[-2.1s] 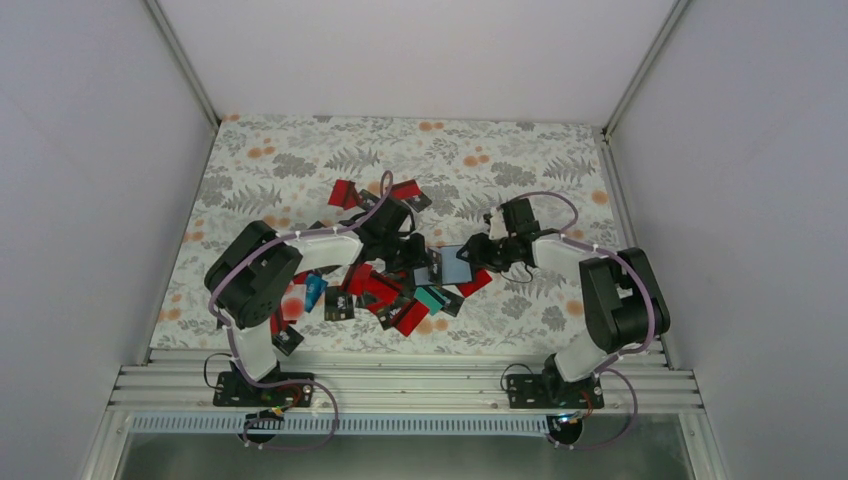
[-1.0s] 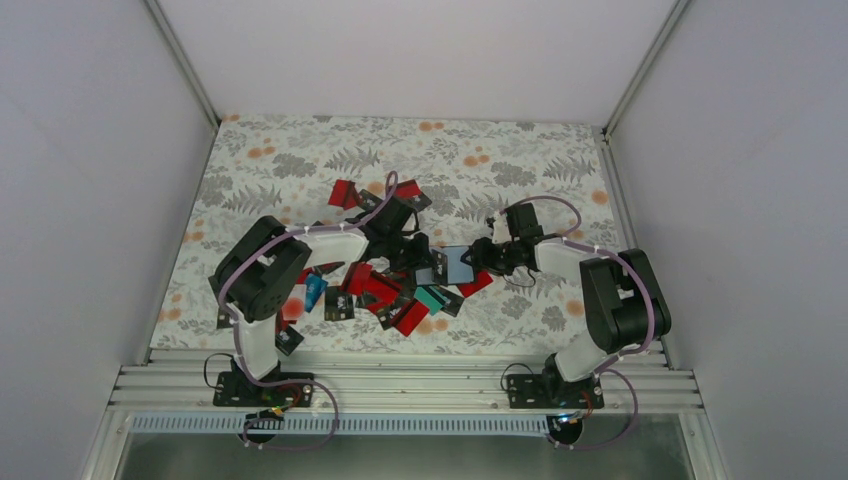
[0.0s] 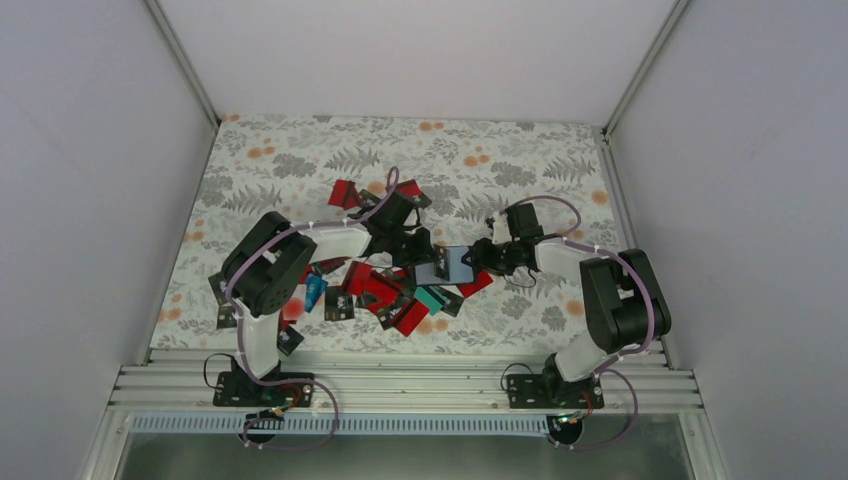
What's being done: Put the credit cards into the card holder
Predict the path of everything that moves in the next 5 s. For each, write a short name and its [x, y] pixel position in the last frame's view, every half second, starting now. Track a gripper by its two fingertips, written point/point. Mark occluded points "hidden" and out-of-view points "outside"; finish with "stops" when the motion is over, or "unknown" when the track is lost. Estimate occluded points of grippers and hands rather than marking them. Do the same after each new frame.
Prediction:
black credit card: [441, 263] [442, 260] [446, 261] [453, 261] stops
robot's left gripper: [437, 259]/[437, 259] [439, 258]/[439, 257] [442, 258]/[443, 258] [448, 259]/[448, 259] [453, 259]/[453, 259] [454, 260]/[456, 259] [450, 265]/[461, 262] [445, 263]/[469, 257] [435, 254]/[463, 250] [437, 251]/[440, 251] [440, 265]/[441, 265]

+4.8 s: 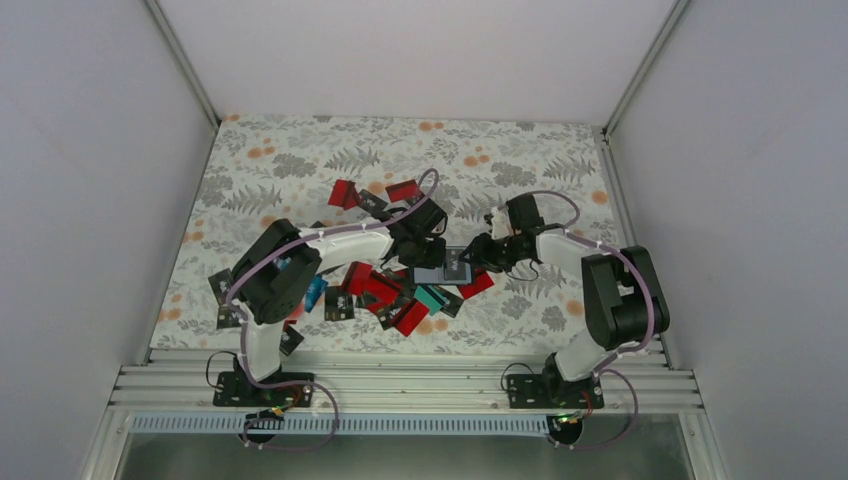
robot's left gripper: [438, 261]/[439, 261] [443, 266]/[444, 266] [444, 269]/[444, 269] [445, 269]/[445, 269] [445, 268]/[446, 268] [437, 261]/[437, 261] [384, 266]/[385, 266] [342, 283]/[361, 282] [364, 268]/[368, 268] [380, 268]/[381, 269] [384, 265]/[384, 265]
robot's right gripper: [461, 258]/[471, 262] [459, 261]/[468, 265] [457, 260]/[467, 265] [457, 261]/[466, 266] [452, 258]/[460, 262] [441, 261]/[449, 265] [410, 261]/[419, 265] [391, 264]/[404, 266] [397, 280]/[412, 281] [400, 295]/[414, 302] [397, 291]/[409, 300]

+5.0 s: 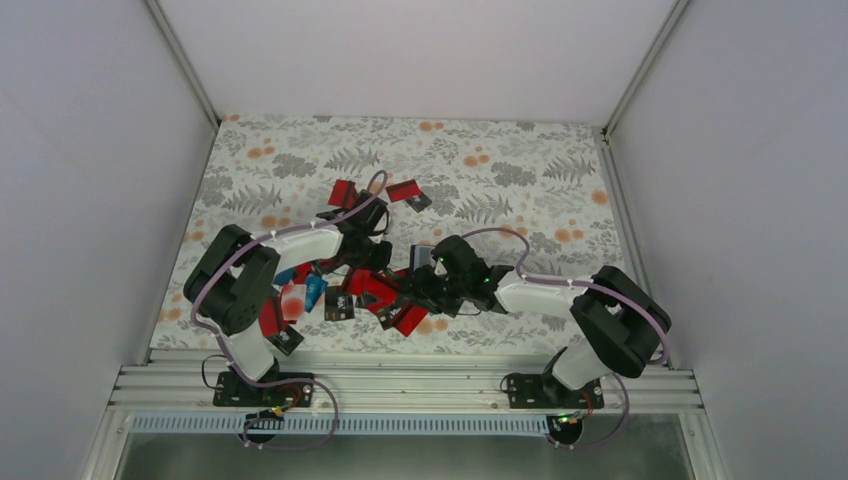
black credit card: [392, 282] [392, 283] [390, 286] [388, 290] [386, 293] [386, 293] [384, 294] [383, 294] [395, 277] [417, 236] [449, 198]
robot's left gripper: [384, 264]/[385, 264] [390, 267]/[390, 267] [394, 267]/[394, 267] [394, 267]/[395, 267] [394, 267]/[395, 267] [395, 267]/[395, 267] [394, 266]/[395, 266] [392, 267]/[392, 267] [374, 264]/[378, 265] [366, 243]/[375, 242] [394, 213]/[404, 211]
robot's right gripper: [397, 291]/[409, 300] [398, 292]/[410, 303] [396, 296]/[406, 306] [389, 294]/[397, 302] [393, 294]/[397, 300] [397, 292]/[401, 297] [393, 287]/[395, 290] [394, 287]/[395, 288] [398, 284]/[399, 285] [416, 253]/[417, 254] [451, 216]/[451, 216]

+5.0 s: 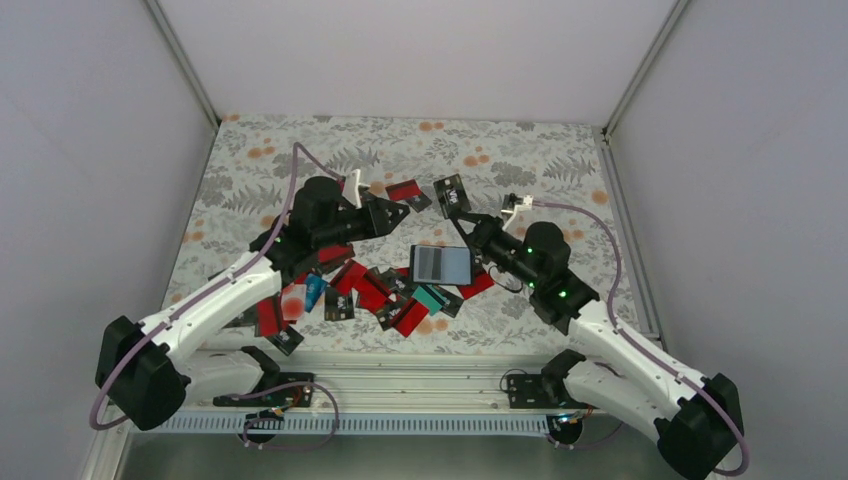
black credit card: [452, 195] [456, 186] [453, 187] [452, 187] [448, 200] [441, 234] [440, 259] [441, 262] stops
robot's left gripper: [399, 211]/[408, 209] [427, 197]/[434, 196] [438, 192]/[443, 192] [445, 188]/[445, 188] [437, 201]/[437, 201] [437, 237]/[437, 237] [437, 258]/[437, 258] [439, 259]/[439, 259] stops
robot's right gripper: [452, 214]/[453, 214] [456, 205]/[456, 206] [455, 208]/[455, 208] [454, 208]/[454, 209] [463, 205]/[474, 215] [455, 253]/[472, 258] [453, 267]/[469, 272] [463, 263]/[478, 269] stops

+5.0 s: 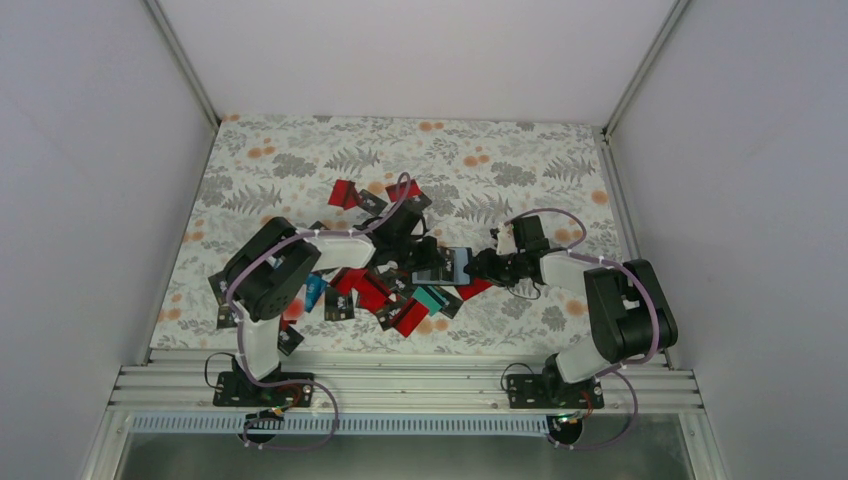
robot's left gripper: [443, 263]/[443, 263] [448, 262]/[448, 262] [452, 262]/[452, 262] [444, 264]/[461, 263] [415, 255]/[450, 256] [392, 257]/[423, 258] [405, 259]/[433, 256] [412, 258]/[438, 252] [416, 251]/[444, 247] [400, 272]/[431, 266] [408, 271]/[438, 265]

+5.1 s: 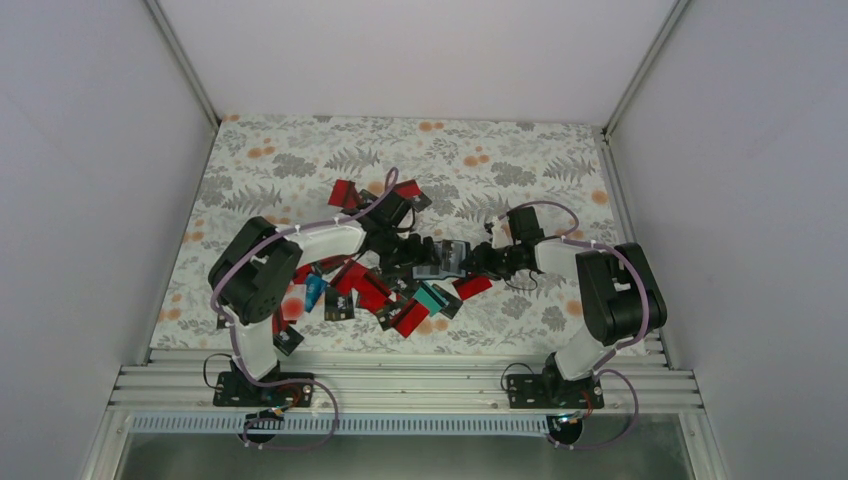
black credit card: [453, 257] [448, 260] [448, 258] [449, 251] [448, 249] [445, 249] stops
robot's left gripper: [410, 269]/[440, 263] [424, 247]/[454, 243] [396, 256]/[429, 255] [411, 253]/[442, 249] [424, 253]/[451, 248] [436, 244]/[459, 238] [417, 233]/[436, 230] [400, 237]/[419, 235] [377, 249]/[403, 247] [381, 245]/[402, 241] [400, 239]/[417, 235]
robot's right gripper: [461, 266]/[468, 269] [459, 266]/[467, 269] [462, 261]/[469, 264] [465, 258]/[466, 258] [460, 257]/[461, 257] [451, 257]/[452, 257] [453, 258]/[454, 259] [460, 264]/[461, 264] [455, 243]/[458, 244] [426, 248]/[427, 248] [428, 253]/[429, 253]

